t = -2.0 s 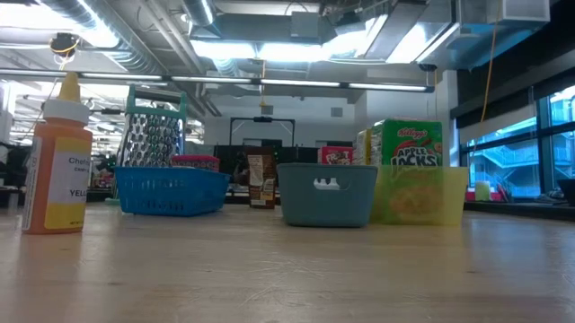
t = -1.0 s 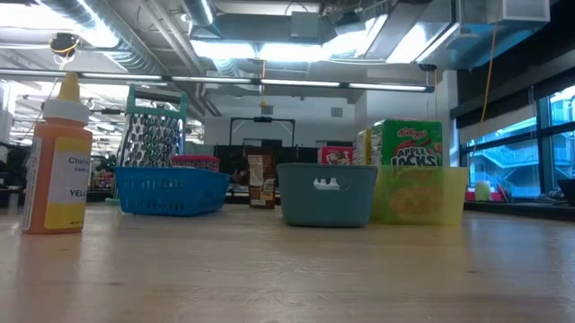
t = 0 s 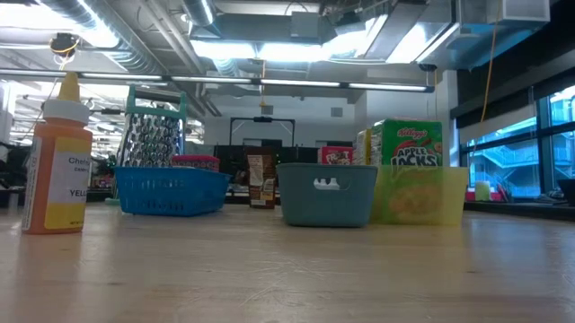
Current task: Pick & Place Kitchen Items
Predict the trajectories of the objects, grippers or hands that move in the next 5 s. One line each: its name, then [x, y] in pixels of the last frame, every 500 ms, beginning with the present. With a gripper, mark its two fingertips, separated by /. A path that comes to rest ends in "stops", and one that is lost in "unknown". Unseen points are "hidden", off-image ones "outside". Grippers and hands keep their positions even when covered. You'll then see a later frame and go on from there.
small dark green item: hidden [312, 61] [298, 118] [300, 148] [300, 151] [298, 158] hidden hidden hidden hidden hidden
robot's right gripper: outside [310, 39]/[305, 44] [299, 119]/[297, 119] [301, 142]/[299, 142] [302, 142]/[299, 142] [299, 152]/[297, 152] [298, 168]/[295, 167] [295, 176]/[293, 175] [298, 189]/[296, 187] stops

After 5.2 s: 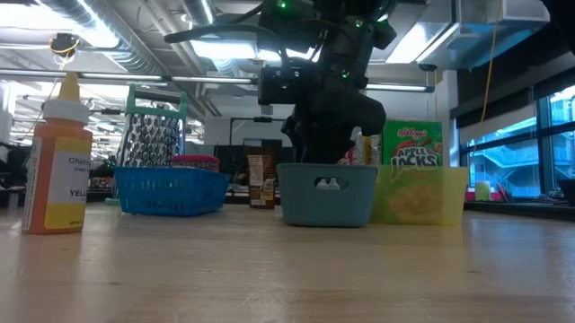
robot's left gripper: outside outside outside outside outside outside outside outside outside outside/[267, 17] [265, 43]/[251, 50]
robot's right gripper: [299, 194]/[294, 191] [299, 193]/[294, 190] [298, 188]/[292, 184] [290, 143]/[286, 141] [319, 87]/[314, 89] [402, 63]/[390, 71] outside/[498, 14] outside outside outside outside

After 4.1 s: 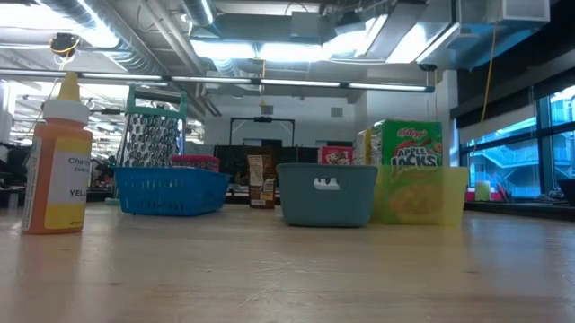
robot's left gripper: outside [274, 9]/[263, 43] [262, 50]/[252, 55] [264, 103]/[255, 103] [267, 136]/[256, 143] [269, 128]/[267, 138] [272, 126]/[267, 138] [268, 135]/[262, 142] [267, 152]/[260, 160] [270, 161]/[264, 171] [270, 162]/[265, 170]

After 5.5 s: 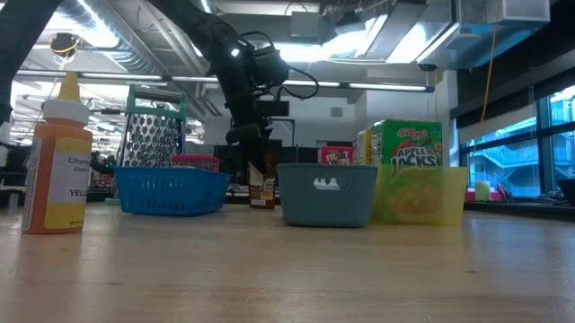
brown snack pouch: [261, 179] [261, 179] [263, 178] [257, 124] [202, 55] [163, 76] [159, 112] [162, 121] [163, 123] [167, 130] [166, 139]
robot's left gripper: [269, 161]/[265, 170] [268, 163]/[265, 168] [267, 164]/[267, 166] [269, 107]/[269, 107] [211, 30]/[211, 30] [168, 58]/[168, 58] [158, 103]/[158, 103] [163, 105]/[163, 105] [172, 108]/[172, 108] [162, 130]/[162, 130] [157, 138]/[157, 138]

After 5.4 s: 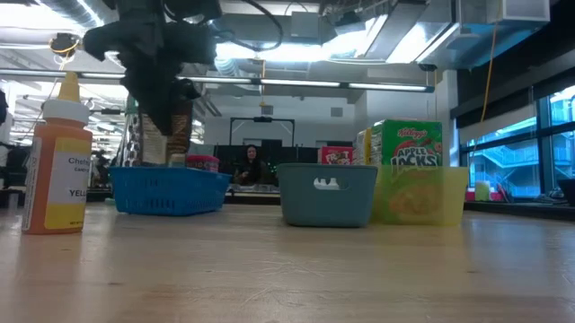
brown snack pouch: [164, 145] [167, 162] stops
robot's left gripper: [167, 135]/[166, 135] [177, 135]/[170, 131] [175, 110]/[170, 106] [158, 80]/[153, 74] [188, 61]/[184, 53] [191, 67]/[180, 48] [201, 69]/[184, 55] [253, 86]/[244, 77] [294, 124]/[288, 124] [307, 145]/[306, 144] [317, 158]/[318, 157]

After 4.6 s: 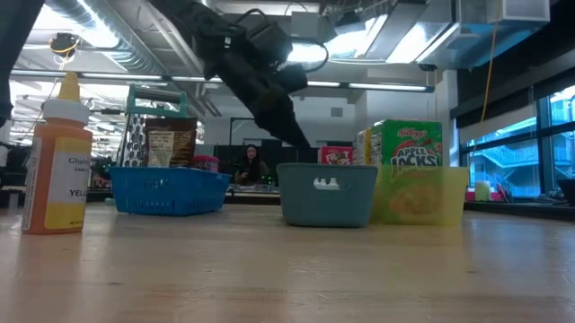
robot's left gripper: [308, 148]/[308, 147] [317, 160]/[319, 158] [314, 170]/[319, 170] [312, 173]/[317, 175] [309, 174]/[316, 176] [309, 175]/[316, 176] [309, 175]/[316, 176] [304, 168]/[310, 169] [284, 46]/[282, 30] [195, 10]/outside [119, 23]/outside
robot's right gripper: outside outside outside outside outside outside outside outside outside outside [326, 24]/[329, 30]

